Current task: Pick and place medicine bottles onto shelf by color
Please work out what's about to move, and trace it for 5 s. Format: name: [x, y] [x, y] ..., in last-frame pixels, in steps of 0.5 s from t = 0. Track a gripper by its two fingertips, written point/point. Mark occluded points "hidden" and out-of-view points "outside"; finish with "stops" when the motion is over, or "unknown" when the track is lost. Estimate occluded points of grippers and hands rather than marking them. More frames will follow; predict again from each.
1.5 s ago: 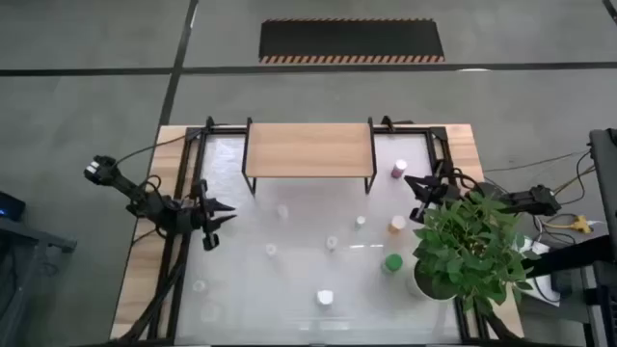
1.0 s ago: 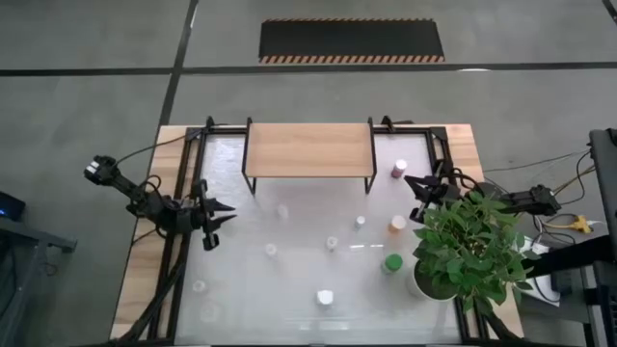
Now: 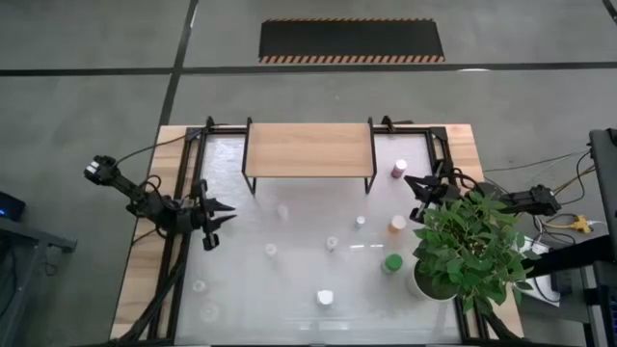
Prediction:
robot's left gripper: [238, 213]/[238, 217] [238, 213]/[238, 217] [238, 213]/[238, 217] [234, 208]/[234, 213] [218, 193]/[219, 197] [217, 191]/[217, 196] [217, 191]/[217, 195] [215, 189]/[215, 193] stops
robot's right gripper: [396, 181]/[396, 181] [396, 181]/[396, 181] [396, 181]/[396, 181] [396, 190]/[396, 190] [396, 188]/[396, 188] [398, 180]/[398, 180] [399, 178]/[399, 178] [401, 173]/[401, 173] [380, 166]/[380, 166] [354, 174]/[354, 174] [341, 192]/[341, 192]

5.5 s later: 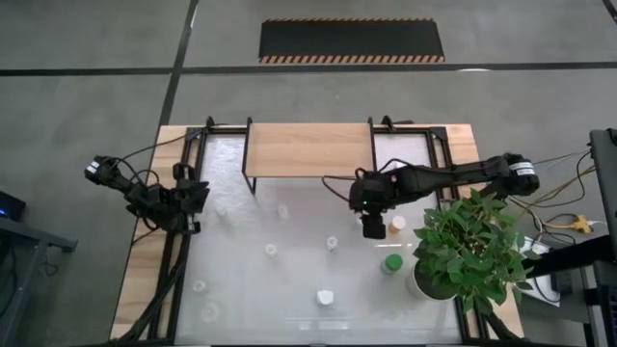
small teal bottle with white cap: [360, 223] [360, 223] [360, 223] [359, 223] [345, 220] [321, 202] hidden hidden hidden hidden hidden
robot's left gripper: [213, 187]/[214, 192] [213, 188]/[214, 192] [213, 188]/[214, 192] [213, 188]/[214, 192] [213, 188]/[214, 192] [213, 188]/[214, 192] [213, 188]/[214, 192] [213, 188]/[214, 192] [213, 188]/[214, 192] [214, 188]/[214, 193] [227, 200]/[227, 204]
robot's right gripper: [360, 220]/[360, 207] [362, 227]/[361, 213] [358, 229]/[358, 215] [359, 224]/[359, 217] [348, 224]/[348, 217] [318, 203]/[319, 197] [306, 151]/[308, 145] [309, 150]/[311, 144] [308, 151]/[311, 141] [312, 153]/[315, 141] [326, 177]/[327, 163]

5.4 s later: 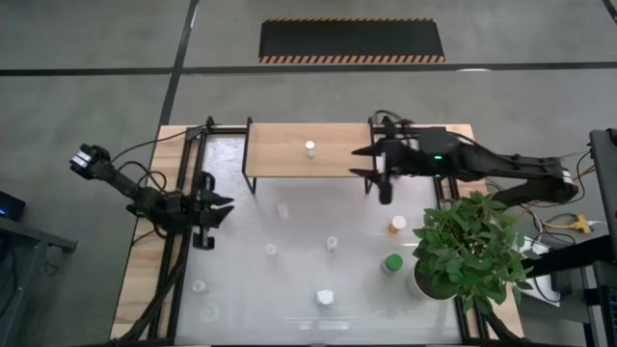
small white medicine bottle: [271, 252] [271, 252] [271, 252] [271, 252] hidden hidden hidden hidden [285, 192] hidden hidden
robot's left gripper: [241, 207]/[241, 211] [272, 201]/[274, 205] [285, 221]/[286, 225] [271, 231]/[275, 244] [268, 238]/[270, 255] [271, 240]/[274, 258] [271, 246]/[273, 255] [288, 245]/[290, 254] [282, 164]/[284, 172] [257, 117]/[262, 123] [263, 124]/[267, 130]
robot's right gripper: [352, 167]/[353, 152] [394, 158]/[395, 144] [409, 161]/[410, 149] [406, 167]/[408, 155] stops

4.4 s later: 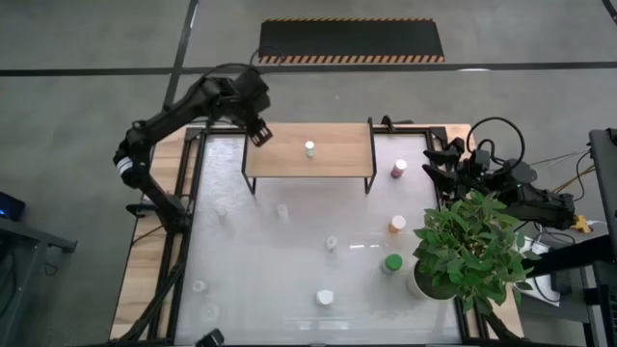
robot's left gripper: [257, 120]/[261, 126] [263, 122]/[267, 128] [264, 126]/[268, 132] [262, 125]/[268, 133] [263, 124]/[266, 130] [264, 126]/[264, 126] [262, 122]/[262, 122] [283, 168]/[283, 168] [264, 236]/[264, 236] [223, 226]/[226, 227] [217, 207]/[228, 211]

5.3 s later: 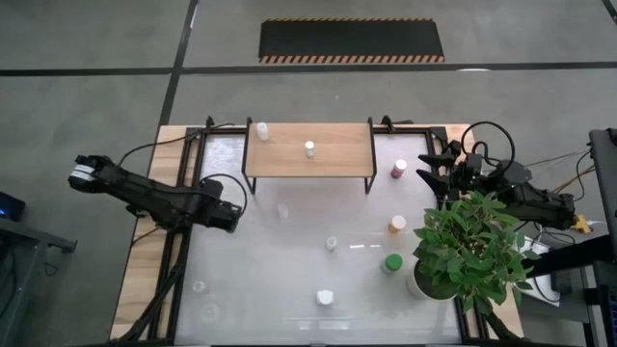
small white medicine bottle: hidden hidden hidden hidden hidden [248, 198] [286, 202] hidden hidden hidden hidden
robot's left gripper: [213, 203]/[225, 206] [211, 200]/[224, 204] [213, 201]/[225, 205] [213, 203]/[225, 206] [215, 204]/[224, 207] [230, 225]/[236, 230] [294, 217]/[297, 225] [276, 152]/[282, 159] [263, 142]/[269, 148] stops

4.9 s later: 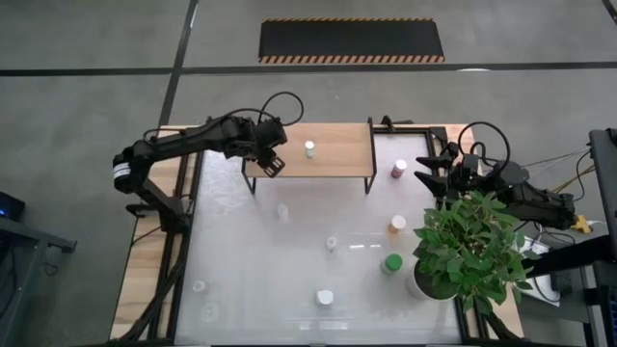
robot's left gripper: [262, 147]/[268, 153] [260, 147]/[266, 154] [258, 147]/[267, 156] [255, 141]/[265, 153] [292, 163]/[300, 179] [310, 216]/[312, 235] [312, 221]/[312, 239] [303, 211]/[305, 229] [296, 196]/[300, 214] [290, 190]/[296, 208] [284, 185]/[291, 202]
robot's right gripper: [400, 175]/[402, 163] [399, 176]/[401, 164] [399, 176]/[401, 164] [399, 177]/[401, 165] [384, 182]/[385, 170] [373, 205]/[371, 192] [376, 227]/[375, 216] [402, 224]/[409, 216] [396, 221]/[403, 213] [391, 221]/[401, 213] [391, 228]/[408, 215]

